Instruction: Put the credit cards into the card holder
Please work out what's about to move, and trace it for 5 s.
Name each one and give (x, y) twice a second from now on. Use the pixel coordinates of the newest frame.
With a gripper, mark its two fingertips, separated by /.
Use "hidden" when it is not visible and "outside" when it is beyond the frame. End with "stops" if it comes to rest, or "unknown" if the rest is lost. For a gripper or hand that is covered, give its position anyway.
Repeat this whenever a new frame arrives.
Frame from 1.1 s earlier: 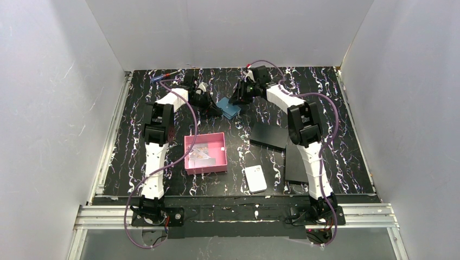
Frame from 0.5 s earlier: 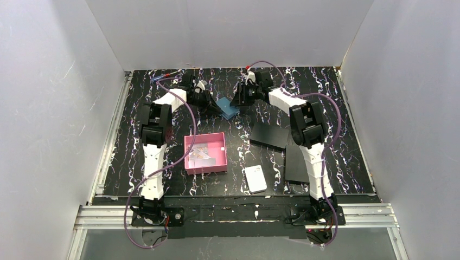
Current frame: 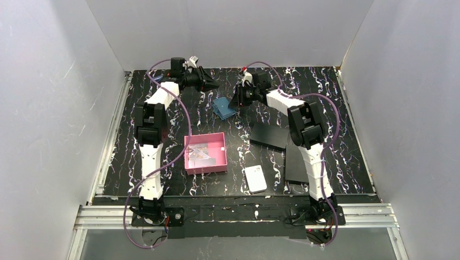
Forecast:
robot's left gripper: (219, 86)/(219, 85) (221, 100)/(221, 100) stops
robot's right gripper: (228, 105)/(231, 105) (219, 104)/(224, 104) (215, 99)/(218, 100) (214, 105)/(215, 105) (216, 104)/(216, 104) (222, 104)/(222, 104) (224, 104)/(224, 104) (225, 104)/(225, 104) stops

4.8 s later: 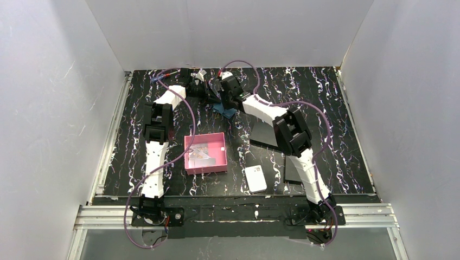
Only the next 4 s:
robot's left gripper: (220, 102)/(220, 102) (219, 102)/(219, 102) (219, 103)/(219, 103) (219, 104)/(219, 104) (219, 107)/(219, 107) (219, 107)/(219, 107) (219, 108)/(219, 108) (217, 92)/(220, 88) (206, 76)/(216, 72)
robot's right gripper: (226, 106)/(226, 106) (227, 108)/(227, 108) (226, 108)/(226, 108) (225, 111)/(225, 111) (222, 115)/(222, 115) (222, 112)/(225, 111) (222, 111)/(230, 110) (236, 104)/(250, 104) (260, 87)/(279, 85)

